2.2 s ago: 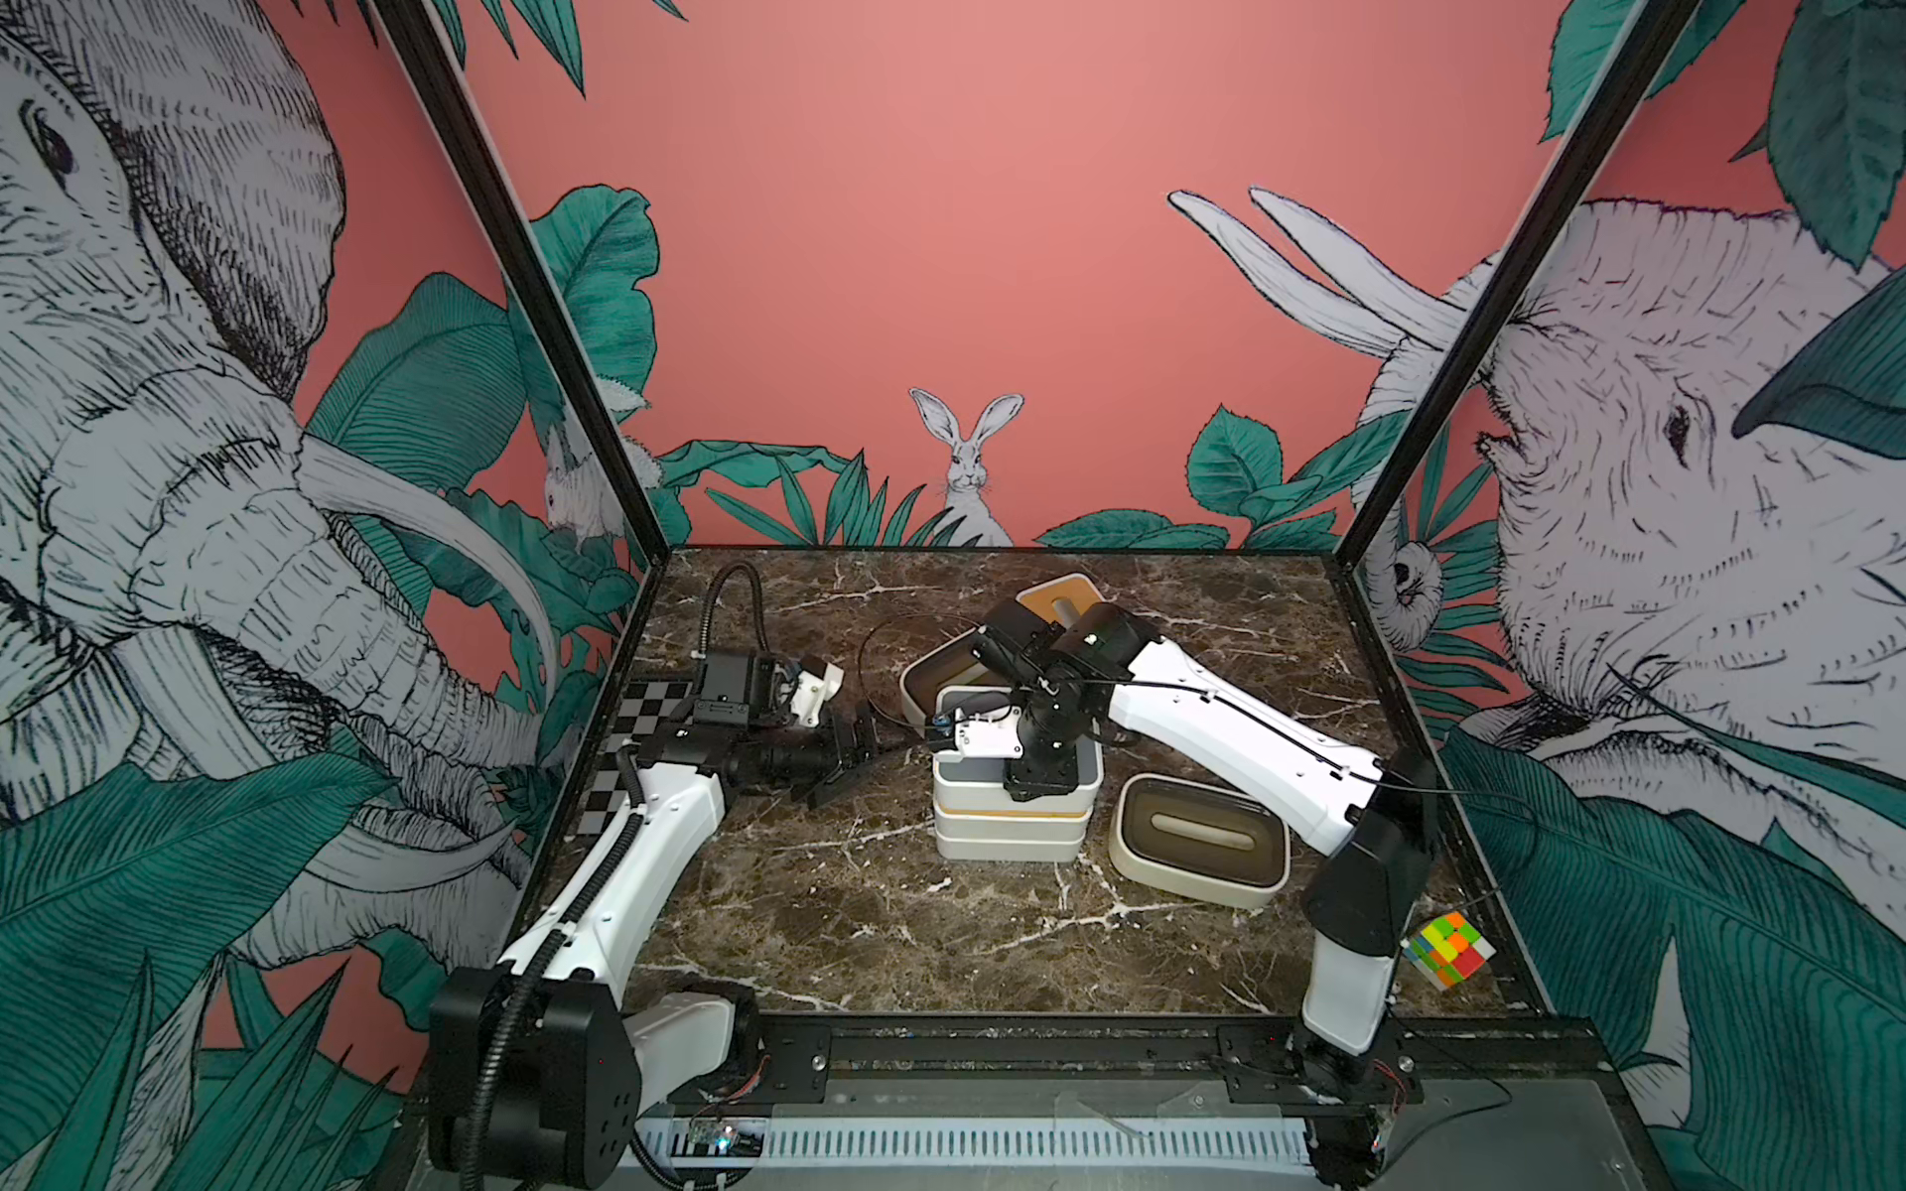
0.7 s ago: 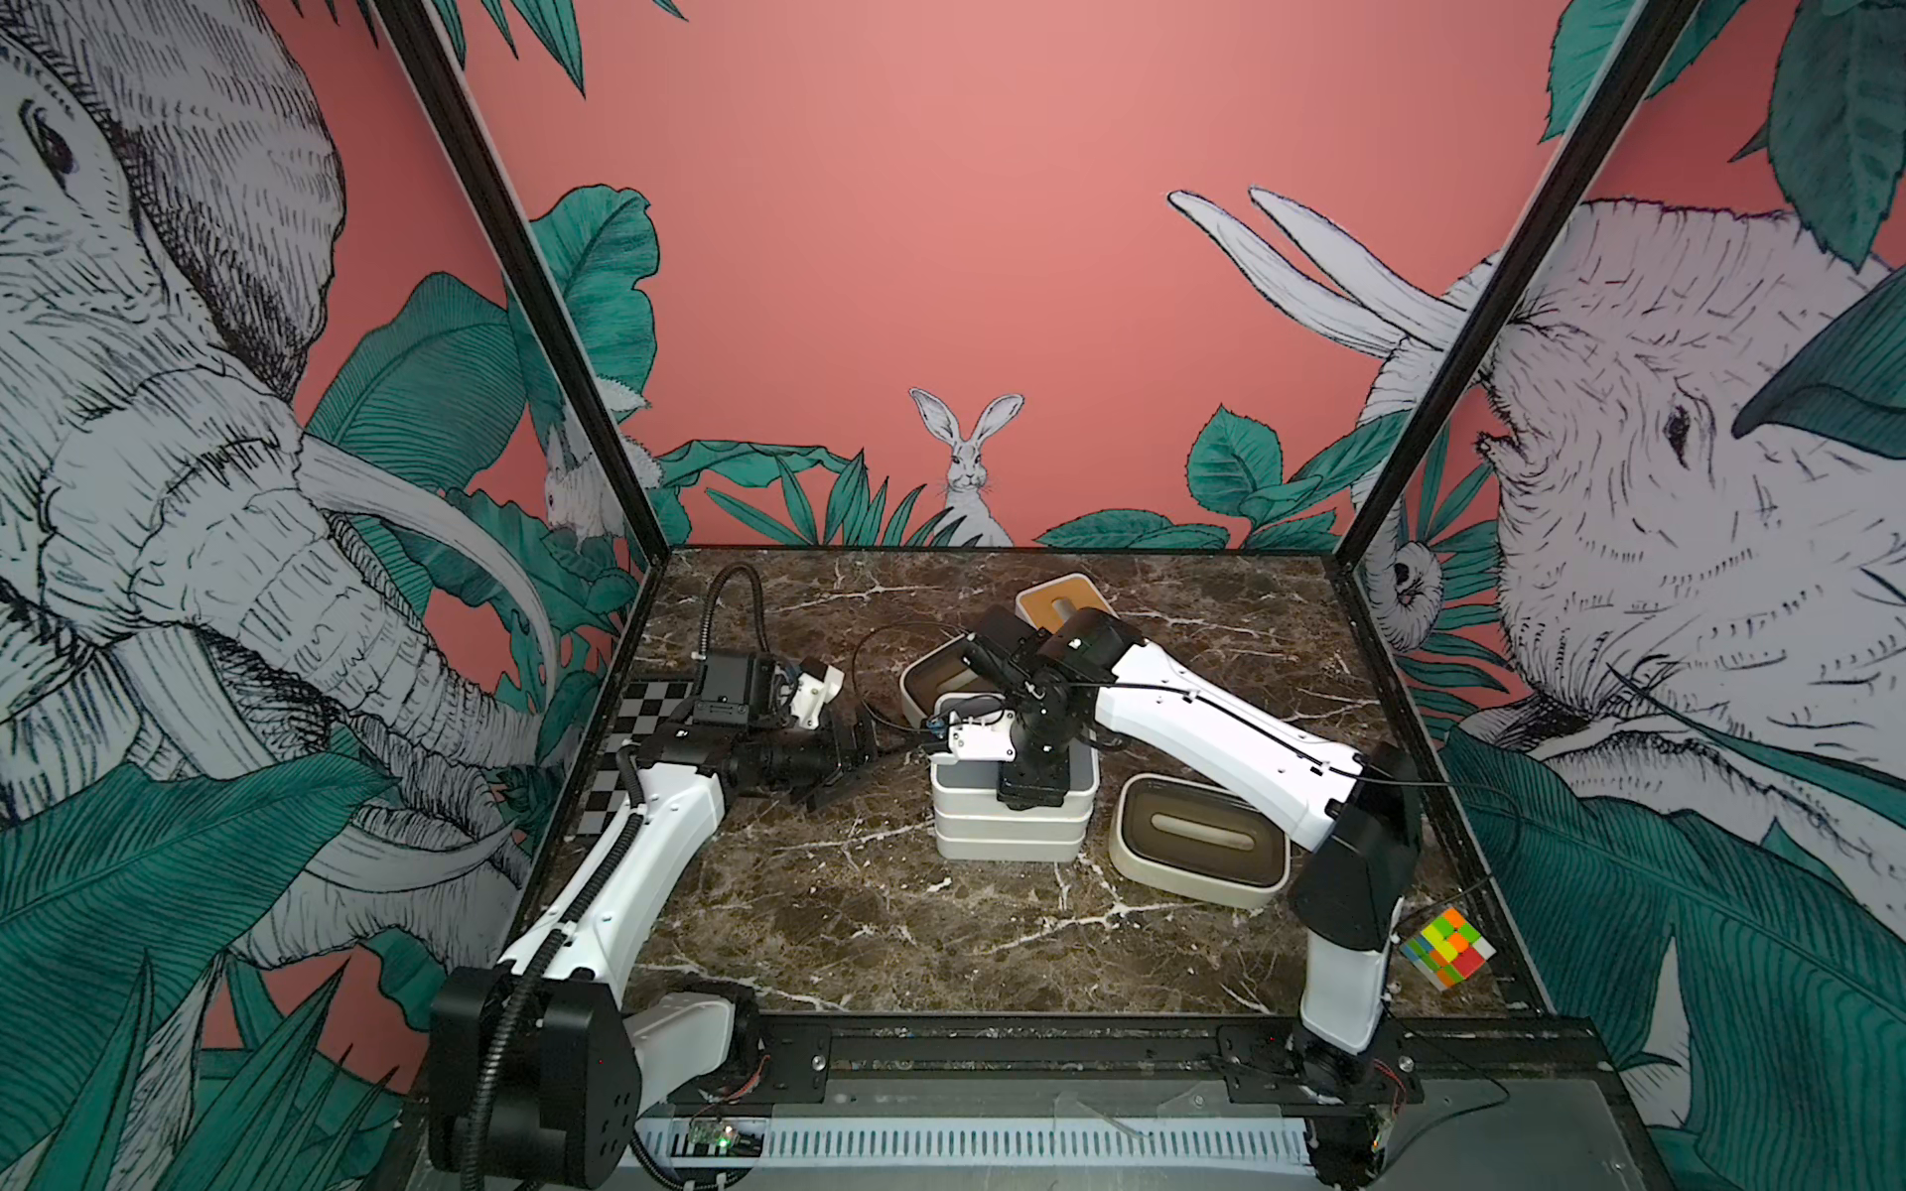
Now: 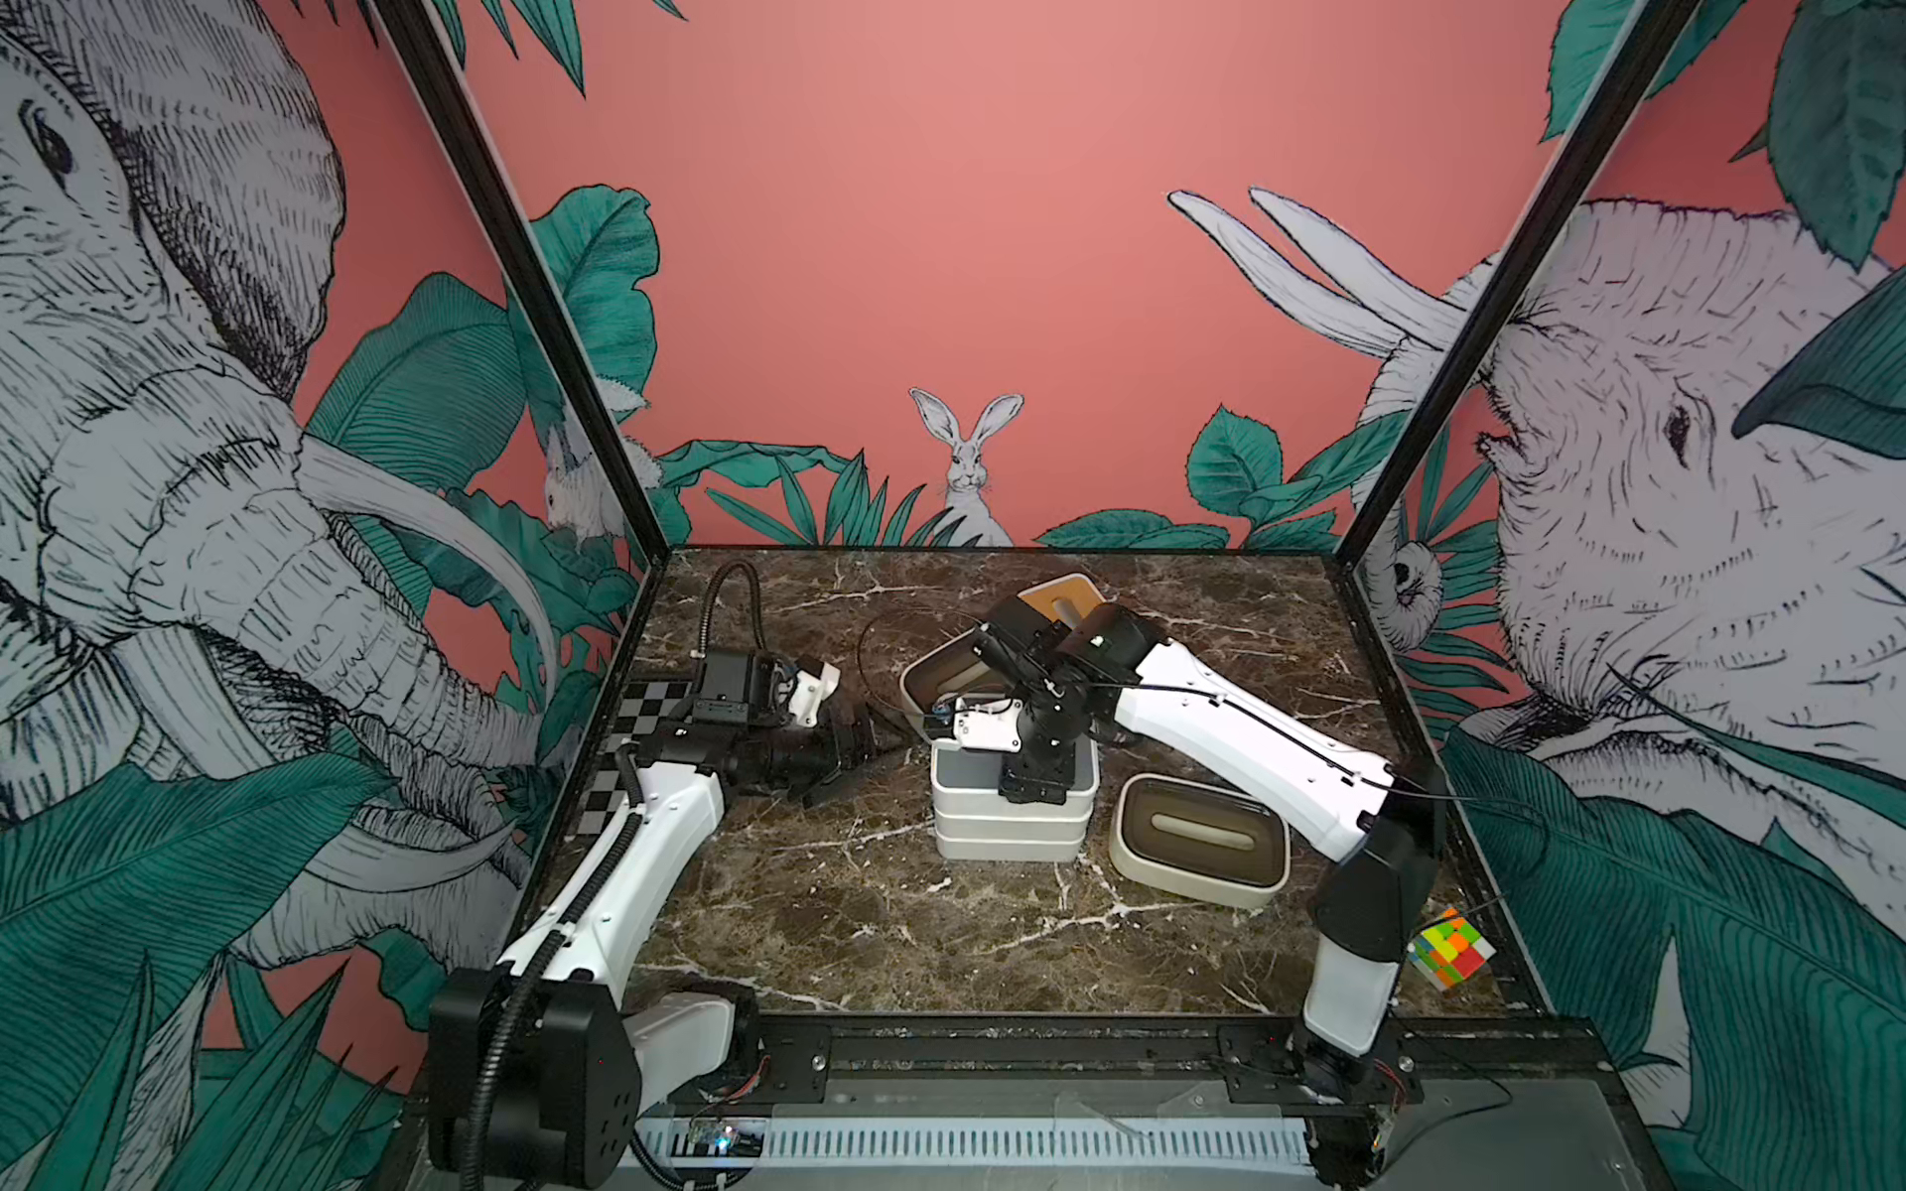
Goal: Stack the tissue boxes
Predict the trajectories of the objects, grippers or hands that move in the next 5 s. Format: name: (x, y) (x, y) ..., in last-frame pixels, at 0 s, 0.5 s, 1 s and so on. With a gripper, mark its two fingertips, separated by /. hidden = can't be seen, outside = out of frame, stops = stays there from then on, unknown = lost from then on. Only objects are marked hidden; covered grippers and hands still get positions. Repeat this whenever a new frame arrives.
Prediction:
robot's left gripper: (865, 773)/(910, 741) (903, 740)/(939, 721) (925, 733)/(955, 716) (932, 735)/(957, 721) (934, 731)/(958, 718) (937, 733)/(961, 720) (935, 731)/(962, 717) (924, 724)/(955, 711) (947, 693)/(977, 683) stops
robot's right gripper: (1005, 801)/(1012, 742) (1048, 692)/(1080, 658) (1069, 700)/(1102, 696) (1078, 707)/(1109, 709) (1076, 711)/(1106, 714) stops

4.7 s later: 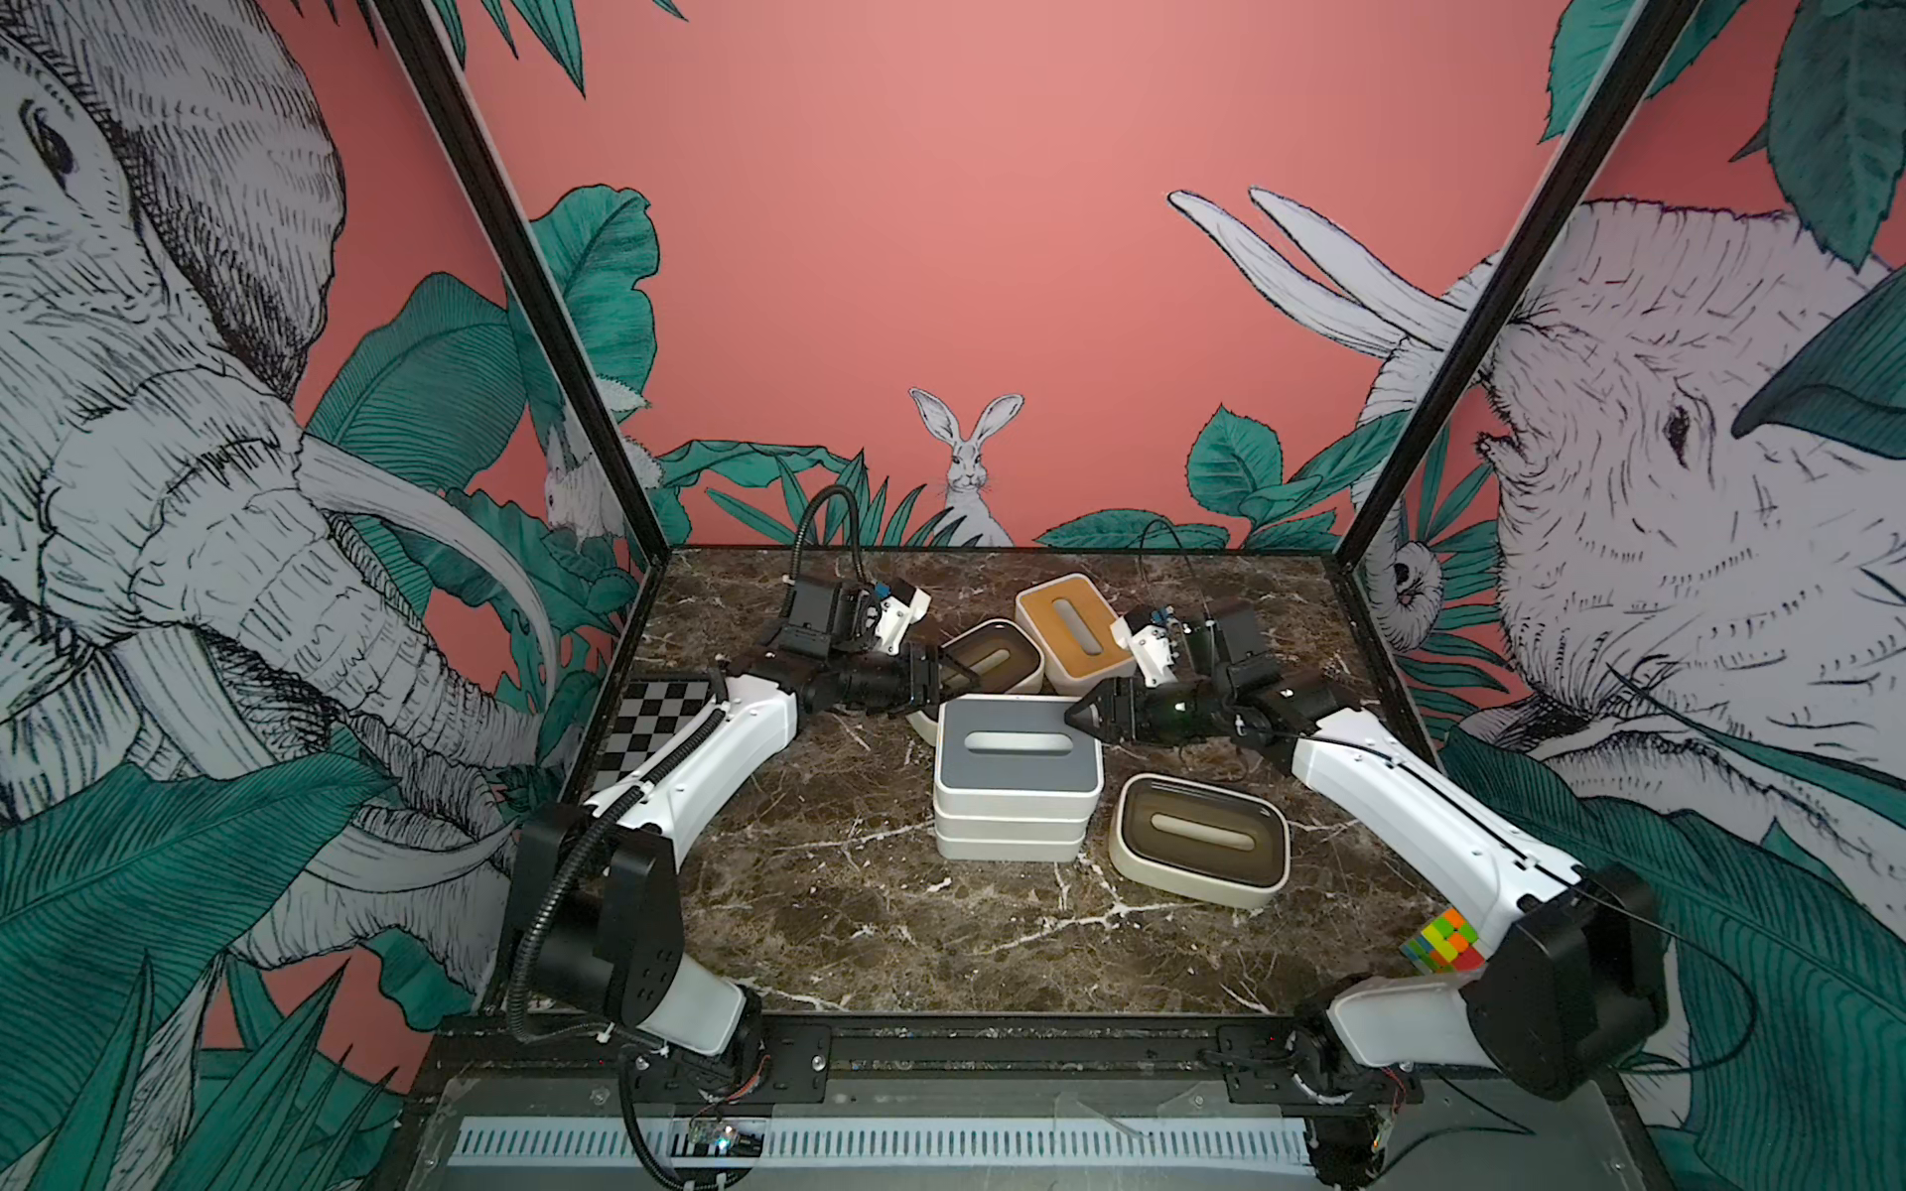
robot's left gripper: (953, 693)/(980, 684) (933, 681)/(965, 672) (916, 721)/(947, 709) (920, 743)/(950, 730) (923, 743)/(953, 730) (923, 743)/(953, 730) (919, 727)/(951, 717) (876, 651)/(938, 651) (906, 618)/(969, 615) (909, 620)/(974, 615) (913, 635)/(979, 627)
robot's right gripper: (1069, 716)/(1097, 719) (1069, 716)/(1097, 719) (1074, 723)/(1104, 727) (1069, 728)/(1097, 732) (1064, 730)/(1092, 734) (1061, 731)/(1090, 735) (1069, 728)/(1103, 731) (1115, 648)/(1175, 645) (1093, 585)/(1146, 570) (1057, 632)/(1092, 626) (1040, 629)/(1073, 626)

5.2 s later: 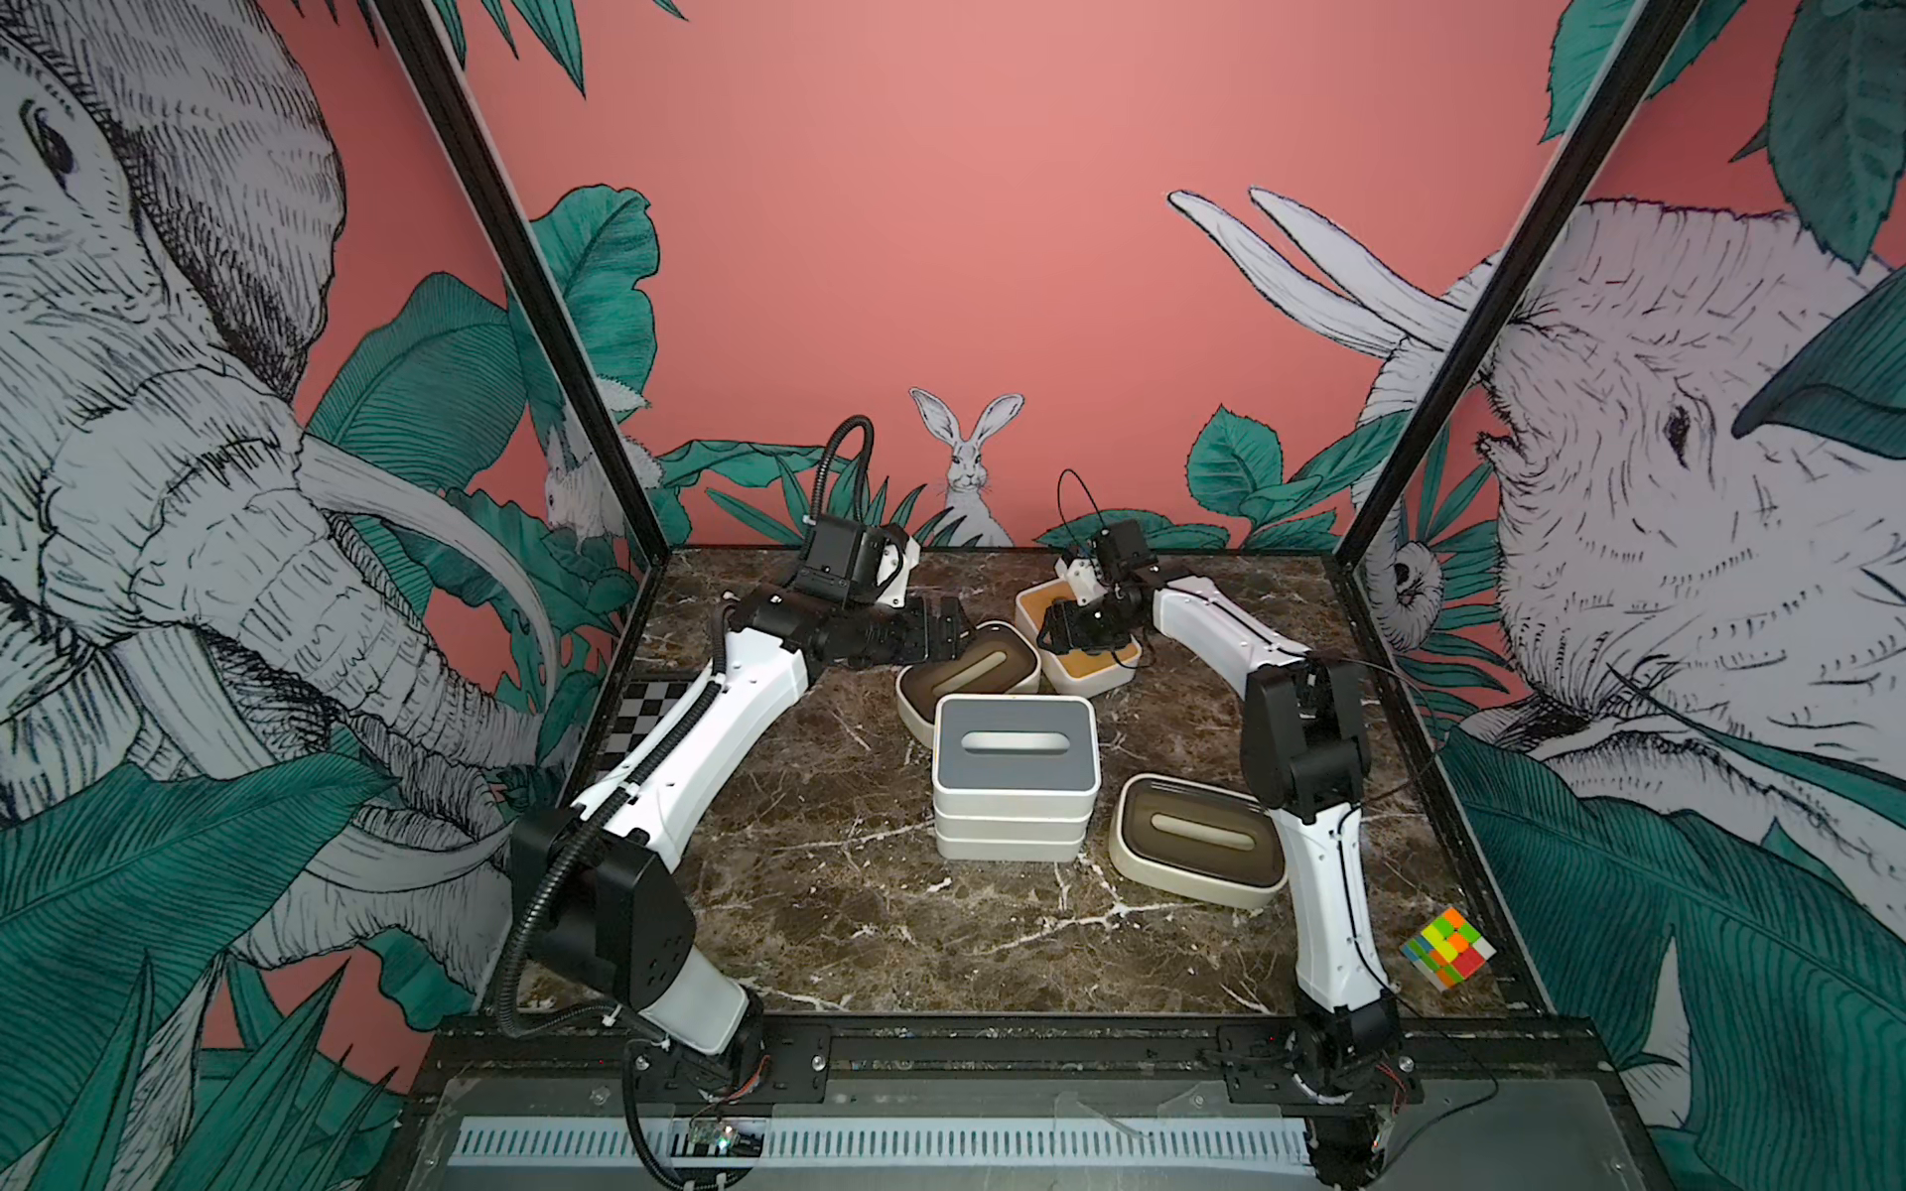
white tissue box with orange lid: (1075, 637) (1084, 637) (1096, 638) (1096, 640) (1094, 640) (1092, 641) (1090, 643) (1101, 646) (1109, 634) (1112, 601) (1094, 604)
robot's right gripper: (1038, 634)/(1071, 632) (1056, 626)/(1092, 625) (1065, 627)/(1100, 625) (1058, 632)/(1093, 626) (1054, 637)/(1087, 626) (1060, 646)/(1086, 635) (1064, 646)/(1086, 636) (1081, 659)/(1102, 646) (1099, 654)/(1117, 635) (1118, 637)/(1133, 612) (1107, 645)/(1118, 616)

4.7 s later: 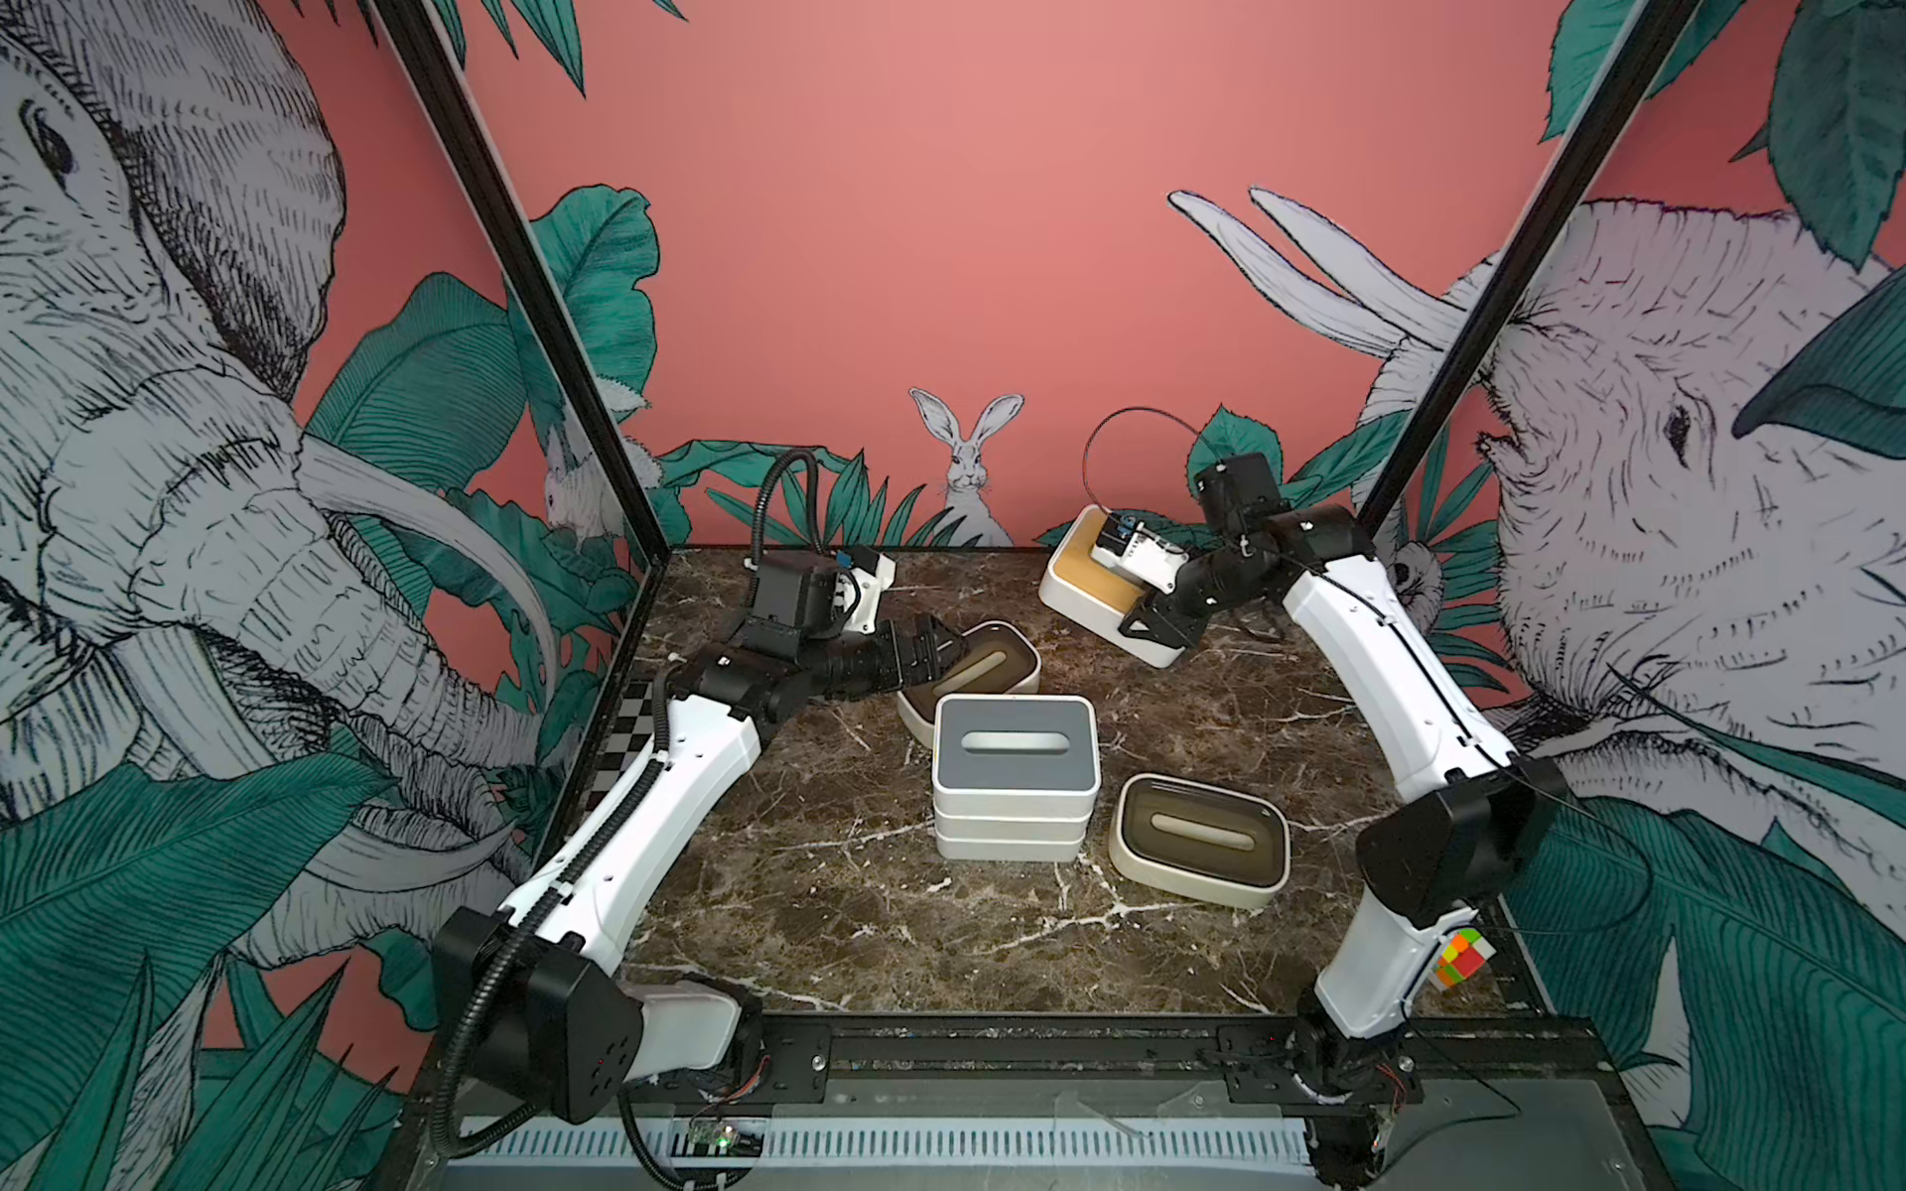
white tissue box with orange lid: (1114, 587) (1081, 616) (1060, 652) (1042, 685) (1030, 706) (1024, 718) stops
robot's left gripper: (911, 664)/(968, 647) (923, 683)/(973, 660) (928, 700)/(967, 677) (919, 711)/(951, 688) (904, 733)/(938, 710) stops
robot's right gripper: (1121, 626)/(1136, 600) (1096, 664)/(1105, 633) (1081, 708)/(1085, 672) (1065, 744)/(1066, 706) (1055, 763)/(1054, 725) (1042, 770)/(1040, 733) stops

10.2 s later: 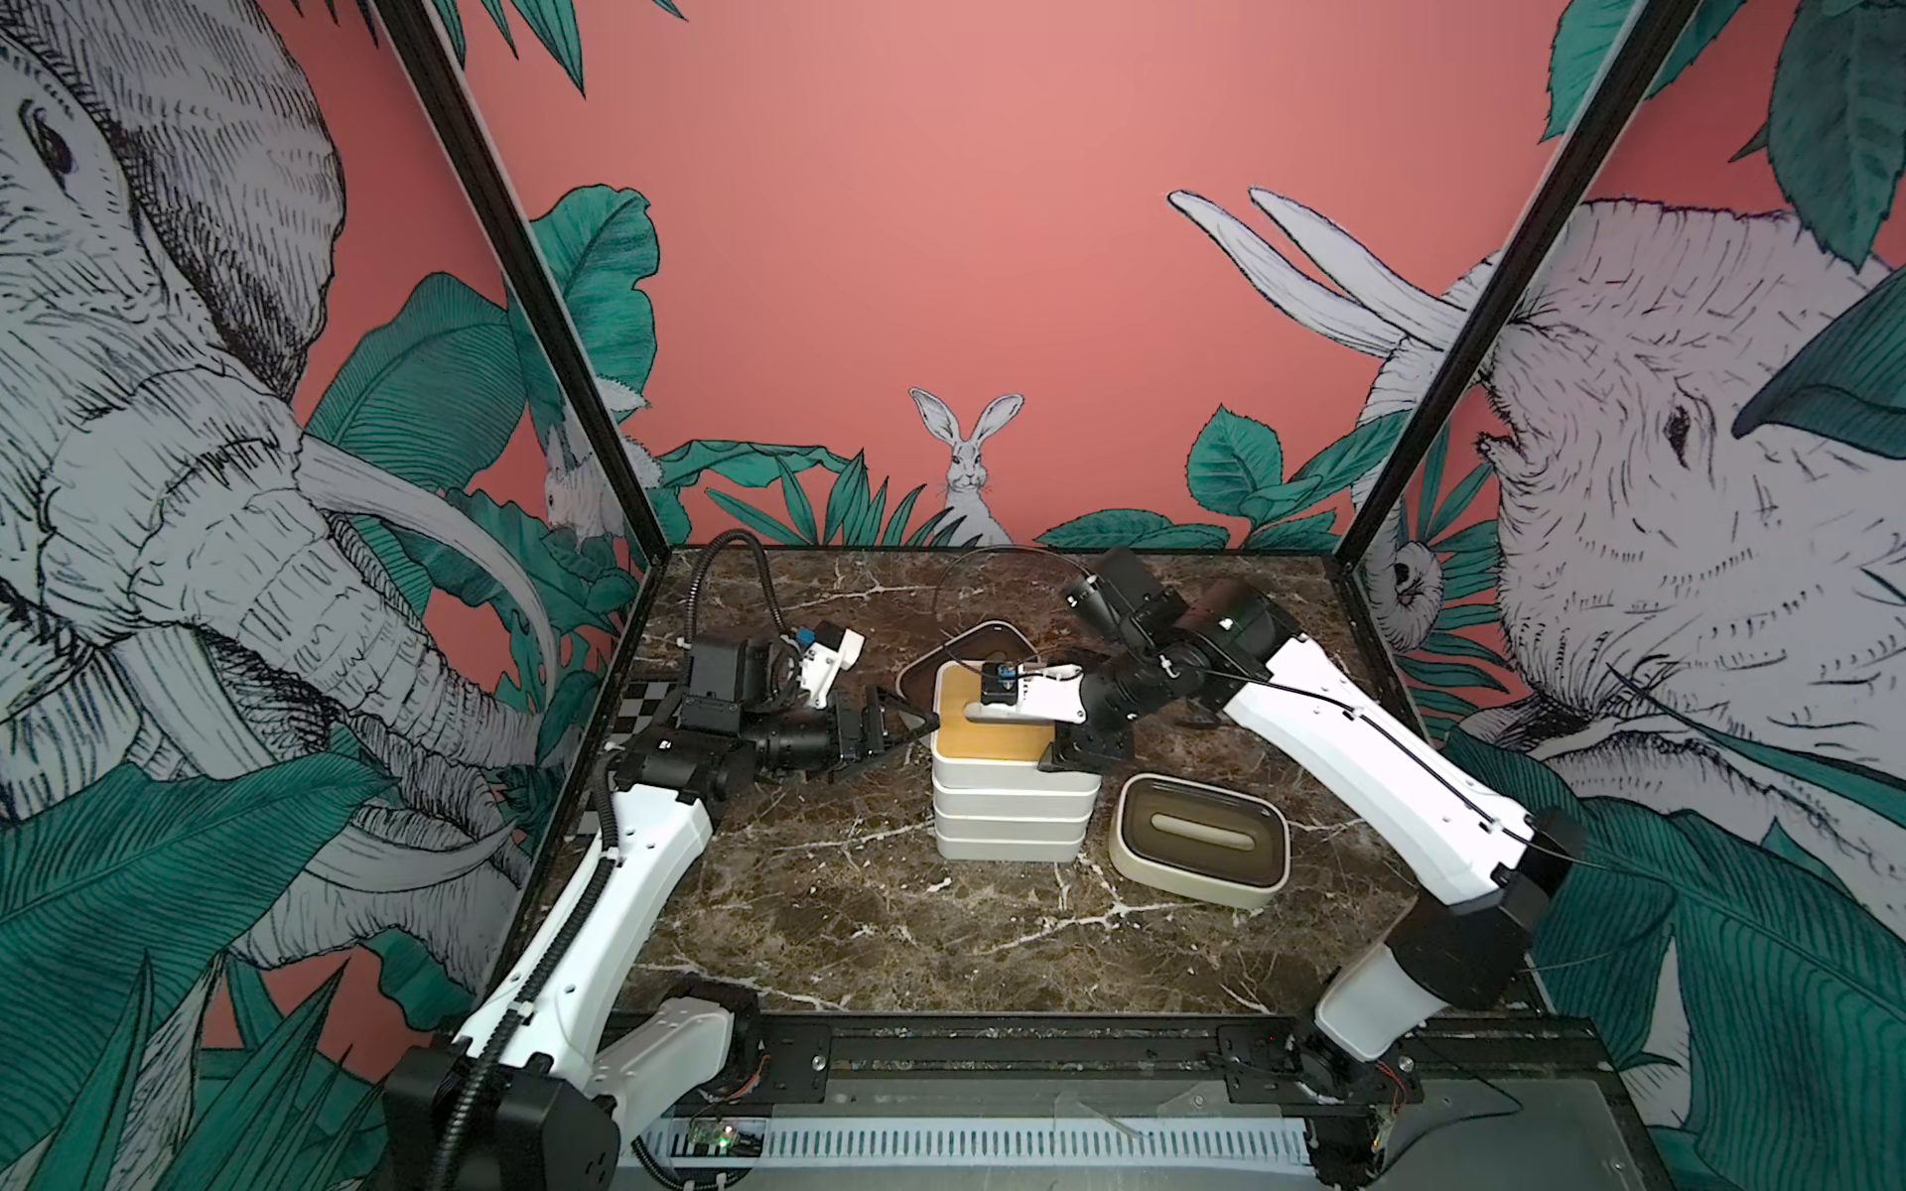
robot's left gripper: (897, 744)/(935, 722) (902, 671)/(942, 653) (943, 656)/(978, 641) (943, 652)/(978, 640) (945, 659)/(978, 646) (943, 666)/(976, 652) (943, 667)/(976, 653) (905, 644)/(953, 633) (855, 604)/(918, 612) (893, 632)/(937, 651) (915, 637)/(952, 667)
robot's right gripper: (1036, 771)/(1037, 714) (1074, 724)/(1107, 675) (1085, 698)/(1134, 683) (1067, 690)/(1110, 681) (1064, 693)/(1106, 683) (1062, 694)/(1104, 684) (1062, 695)/(1103, 685) (1080, 681)/(1129, 671) (1122, 639)/(1191, 617) (1107, 637)/(1171, 621) (1097, 631)/(1159, 617)

